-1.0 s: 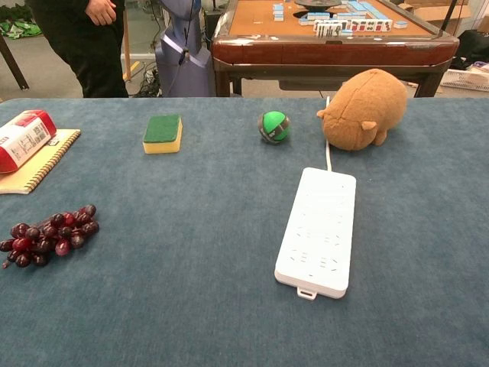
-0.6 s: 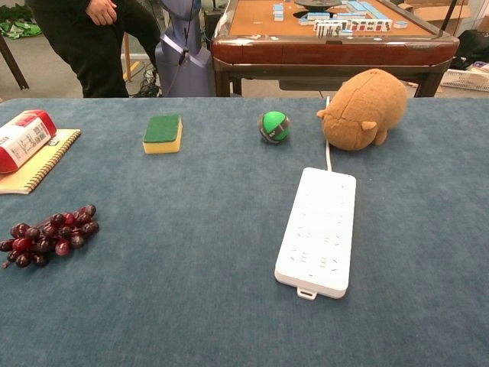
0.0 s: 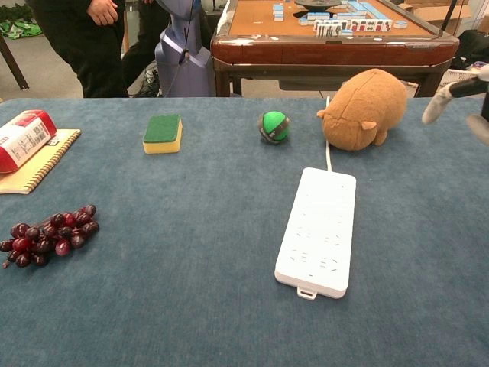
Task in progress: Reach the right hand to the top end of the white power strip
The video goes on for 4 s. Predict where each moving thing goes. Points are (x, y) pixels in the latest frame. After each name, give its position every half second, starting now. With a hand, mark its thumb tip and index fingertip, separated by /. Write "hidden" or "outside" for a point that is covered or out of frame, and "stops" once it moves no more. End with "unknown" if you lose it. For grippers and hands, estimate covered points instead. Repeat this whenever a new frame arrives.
right robot hand: (470, 119)/(426, 121) (381, 134)/(353, 145) (362, 156)/(341, 167) (357, 161)/(338, 173) (349, 170)/(331, 182) (348, 171)/(332, 184) (347, 171)/(332, 185) (348, 173)/(331, 185) (390, 144)/(366, 145)

